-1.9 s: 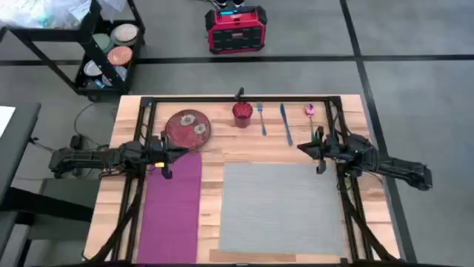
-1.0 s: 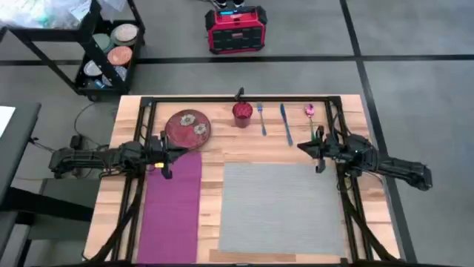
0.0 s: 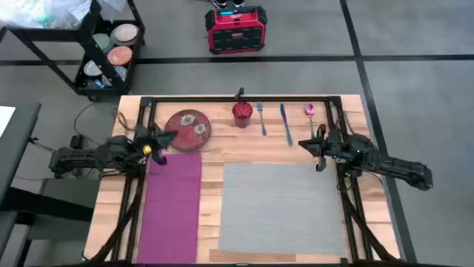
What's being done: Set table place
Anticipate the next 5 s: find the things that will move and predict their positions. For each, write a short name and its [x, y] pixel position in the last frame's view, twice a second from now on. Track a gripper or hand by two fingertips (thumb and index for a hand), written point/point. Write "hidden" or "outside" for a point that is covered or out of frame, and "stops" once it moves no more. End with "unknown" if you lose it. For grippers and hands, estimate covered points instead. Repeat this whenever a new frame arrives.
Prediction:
left gripper: [178, 132]/[178, 133] [184, 123]/[184, 125] [185, 157]/[185, 158] [188, 181]/[188, 182] [196, 188]/[196, 189] [189, 171]/[189, 173] [183, 179]/[183, 180] [188, 217]/[188, 219] [187, 236]/[186, 237] [187, 249]/[186, 251] [198, 242]/[197, 243]
right gripper: [298, 142]/[298, 144] [307, 130]/[307, 132] [296, 150]/[296, 151] [293, 158]/[294, 160] [293, 156]/[294, 161] [293, 158]/[295, 163] [293, 159]/[295, 163] [293, 161]/[296, 165] [294, 171]/[296, 175] [295, 182]/[298, 185] [301, 192]/[304, 196]

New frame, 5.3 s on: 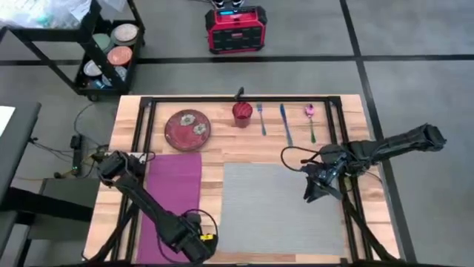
left gripper: [205, 237]/[204, 239] [207, 251]/[203, 253] [205, 252]/[198, 257] [202, 252]/[192, 258] [200, 254]/[190, 259] [198, 255]/[189, 260] [197, 254]/[190, 259] [203, 255]/[194, 261] [201, 253]/[191, 260] [198, 255]/[189, 262] [195, 258]/[189, 262]
right gripper: [304, 198]/[308, 202] [305, 200]/[310, 204] [307, 201]/[311, 205] [307, 201]/[312, 205] [308, 202]/[313, 206] [309, 202]/[313, 206] [309, 202]/[314, 207] [313, 205]/[318, 209] stops

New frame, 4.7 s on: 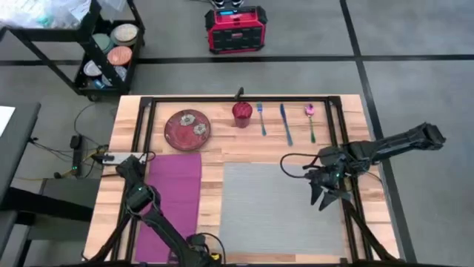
purple cloth napkin: [171, 207] [171, 207] [171, 207] [171, 209] [174, 206] [182, 199] [189, 188] [186, 182] [185, 176] stops
left gripper: [197, 257]/[188, 263] [194, 258]/[190, 261] [193, 259]/[191, 260] [196, 258]/[194, 260] [205, 244]/[203, 245] [216, 217]/[214, 218] [218, 190]/[216, 192] [204, 170]/[202, 171] [196, 155]/[194, 156] [195, 149]/[194, 151] [195, 145]/[193, 149]
right gripper: [311, 205]/[320, 210] [310, 202]/[318, 208] [309, 201]/[317, 206] [311, 202]/[319, 207] [312, 203]/[319, 207] [313, 203]/[320, 207] [311, 200]/[317, 205] stops

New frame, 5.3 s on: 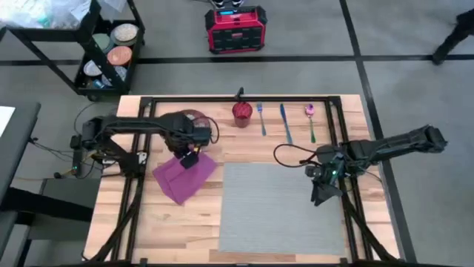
purple cloth napkin: [185, 175] [185, 175] [185, 175] [185, 175] [185, 175] [185, 175] [185, 175] [186, 175] [193, 185] [204, 197] [218, 205]
left gripper: [195, 142]/[192, 151] [196, 154]/[189, 165] [193, 188]/[179, 197] [191, 192]/[176, 202] [195, 188]/[181, 199] [193, 188]/[183, 197] [192, 188]/[184, 196] [190, 191]/[188, 194] [203, 195]/[202, 197] [221, 197]/[220, 199] [237, 193]/[236, 195]
right gripper: [311, 201]/[315, 206] [310, 201]/[315, 206] [316, 205]/[322, 211] [323, 210]/[329, 215] stops

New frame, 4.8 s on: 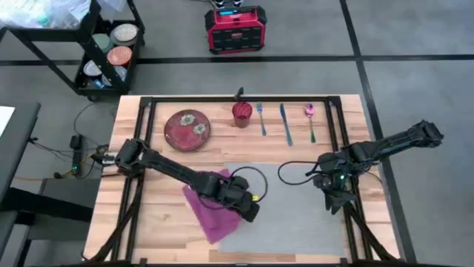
purple cloth napkin: [214, 205] [223, 205] [223, 205] [223, 205] [223, 205] [223, 205] [223, 205] [224, 205] [226, 205] [232, 203] [240, 198]
left gripper: [234, 196]/[233, 197] [241, 190]/[240, 191] [240, 190]/[230, 200] [214, 192]/[202, 206] [206, 199]/[194, 211] [205, 199]/[193, 211] stops
right gripper: [327, 210]/[333, 214] [323, 211]/[330, 215] [291, 189]/[296, 196] [251, 185]/[253, 190] [246, 188]/[247, 192] [243, 187]/[245, 191] [241, 186]/[242, 189] [241, 188]/[241, 189] [246, 191]/[247, 193] [248, 188]/[249, 189] [246, 187]/[247, 188]

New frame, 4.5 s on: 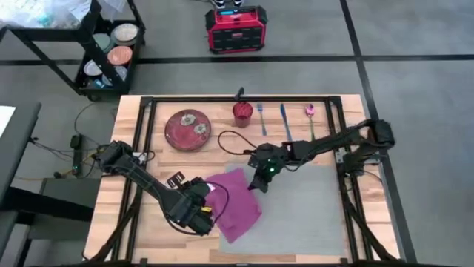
purple cloth napkin: [232, 203] [240, 198] [249, 194] [278, 191] [306, 189] [306, 189] [305, 188] [304, 188] stops
left gripper: [204, 199]/[192, 211] [202, 199]/[190, 211] [200, 199]/[188, 211] [199, 201]/[186, 213] [199, 202]/[186, 214] [207, 193]/[195, 205] [219, 179]/[209, 193] [224, 176]/[215, 190] [223, 176]/[215, 189] [223, 175]/[215, 189] [221, 179]/[212, 193]
right gripper: [248, 188]/[249, 189] [246, 187]/[247, 188] [244, 186]/[245, 188] [276, 184]/[277, 186] [309, 182]/[309, 184] [309, 182]/[311, 185] [311, 184]/[314, 190] [310, 186]/[314, 194] [309, 188]/[313, 194] stops
human hand: outside outside outside outside [402, 142]/[398, 150] [382, 82]/[381, 90] [364, 54]/[367, 62] outside outside outside outside

